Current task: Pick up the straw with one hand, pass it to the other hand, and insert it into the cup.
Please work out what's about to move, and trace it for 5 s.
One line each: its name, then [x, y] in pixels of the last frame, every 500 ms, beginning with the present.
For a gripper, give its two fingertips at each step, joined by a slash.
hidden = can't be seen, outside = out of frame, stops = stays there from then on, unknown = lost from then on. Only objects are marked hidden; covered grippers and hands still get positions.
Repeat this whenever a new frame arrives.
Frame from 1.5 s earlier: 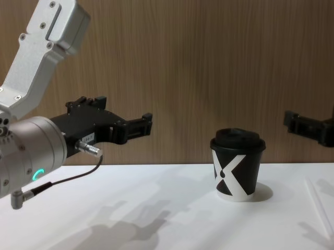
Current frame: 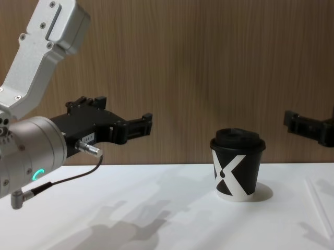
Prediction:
right gripper: [287, 119]/[333, 110] [287, 122]/[333, 114] [286, 126]/[333, 118] [292, 142]/[333, 135] [297, 159]/[333, 152] [304, 176]/[333, 170] [310, 194]/[333, 187] [313, 206]/[333, 200] [310, 211]/[333, 206] [308, 217]/[333, 211] [309, 221]/[333, 216]

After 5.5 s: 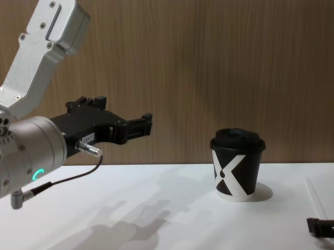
white straw: [320, 208] [320, 208] [321, 208] [318, 205] [314, 201] [310, 197] [324, 156] [328, 116] [316, 76] [300, 50] [282, 39]
right gripper: [310, 226]/[333, 220] [314, 226]/[333, 221] [325, 223]/[333, 221] outside outside outside outside outside outside outside outside

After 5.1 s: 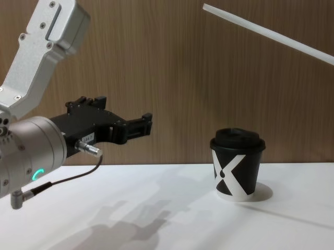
white straw: [279, 37] [271, 34] stops
left gripper: [148, 124]/[102, 106] [148, 124]/[102, 106] [148, 124]/[102, 106] [159, 117]/[113, 104] [170, 110]/[124, 103] [184, 90]/[139, 93] [202, 51]/[161, 72] [221, 12]/[183, 50] [237, 3]/[203, 47] [252, 1]/[221, 44] [261, 0]/[232, 40]

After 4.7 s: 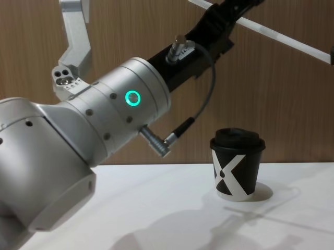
white straw: [269, 33] [269, 33] [269, 33] [269, 33] [271, 33] [275, 33] [275, 35] [272, 38] [254, 27] [236, 15] [230, 21]
left gripper: [258, 0]/[228, 41] [263, 0]/[235, 39] [268, 0]/[242, 36] [271, 1]/[248, 33] [266, 7]/[254, 26] [261, 15]/[258, 20] [260, 16]/[258, 20] [258, 16]/[254, 19] [244, 8]/[240, 9] [230, 0]/[225, 0] [228, 3]/[223, 3]
right gripper: [332, 58]/[333, 54] [332, 58]/[333, 54] [332, 58]/[333, 54] [332, 58]/[333, 54] [332, 58]/[333, 54] [332, 58]/[333, 54] [326, 63]/[333, 48] [319, 72]/[333, 38] [317, 77]/[333, 33] stops

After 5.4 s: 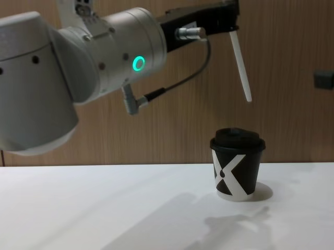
white straw: [233, 34] [248, 46] [246, 52] [249, 58] [239, 64] [226, 63] [230, 61] [237, 60] [239, 66] [240, 69] [243, 68]
left gripper: [234, 17]/[228, 16] [249, 29]/[243, 28] [250, 40]/[243, 39] [254, 50]/[247, 48] [244, 58]/[237, 57] [230, 60]/[223, 59] [233, 56]/[226, 56] [241, 54]/[234, 54] [243, 62]/[235, 61] [245, 67]/[237, 66] [247, 67]/[240, 66]

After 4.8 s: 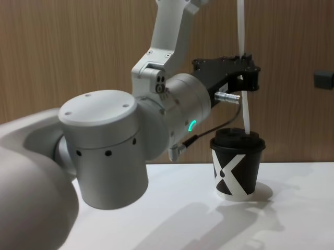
white straw: [243, 68] [244, 68] [244, 67] [245, 67] [246, 69] [244, 72] [244, 90] [249, 127] [249, 135] stops
left gripper: [247, 67]/[240, 67] [248, 67]/[241, 66] [249, 67]/[241, 66] [250, 67]/[242, 66] [250, 68]/[243, 67] [249, 71]/[241, 70] [253, 75]/[235, 72] [267, 76]/[224, 70] [273, 78]/[219, 70] [269, 74]/[212, 67] [261, 68]/[204, 63]
right gripper: [317, 80]/[333, 31] [317, 80]/[333, 31] [317, 80]/[333, 31] [317, 80]/[333, 31] [317, 80]/[333, 31] [317, 80]/[333, 31] [317, 80]/[333, 31] [317, 80]/[333, 31] [316, 78]/[333, 30] [311, 60]/[333, 19] [301, 31]/[333, 0]

